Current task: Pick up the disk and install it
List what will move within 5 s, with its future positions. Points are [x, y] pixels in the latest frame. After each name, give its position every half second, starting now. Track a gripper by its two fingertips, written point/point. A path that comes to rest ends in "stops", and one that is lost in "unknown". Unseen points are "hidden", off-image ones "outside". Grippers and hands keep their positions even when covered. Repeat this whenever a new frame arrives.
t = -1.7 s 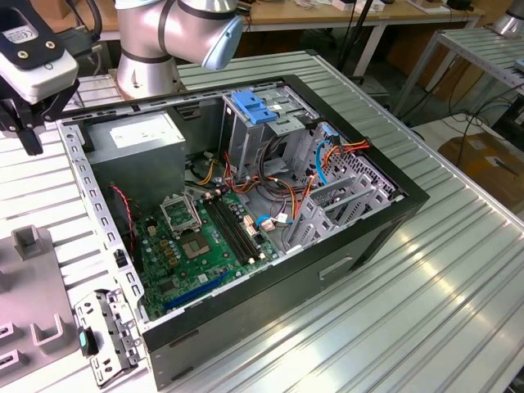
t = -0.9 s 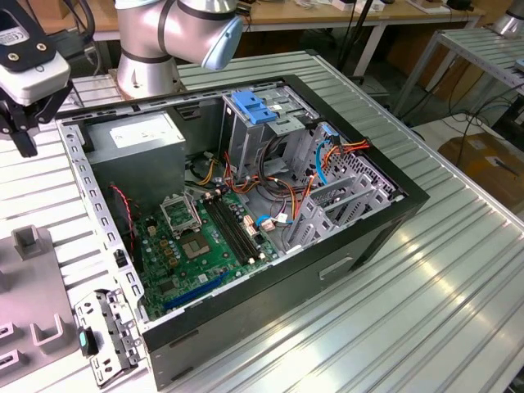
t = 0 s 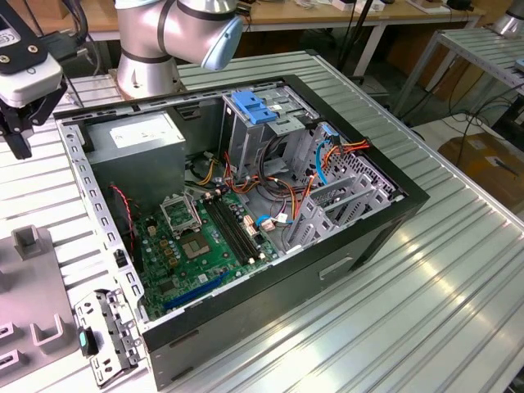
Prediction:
gripper: [27, 158]/[26, 159] [23, 160]/[22, 160] [17, 161]/[16, 161] [11, 163]/[10, 163] [3, 164]/[2, 165] outside outside outside outside outside outside

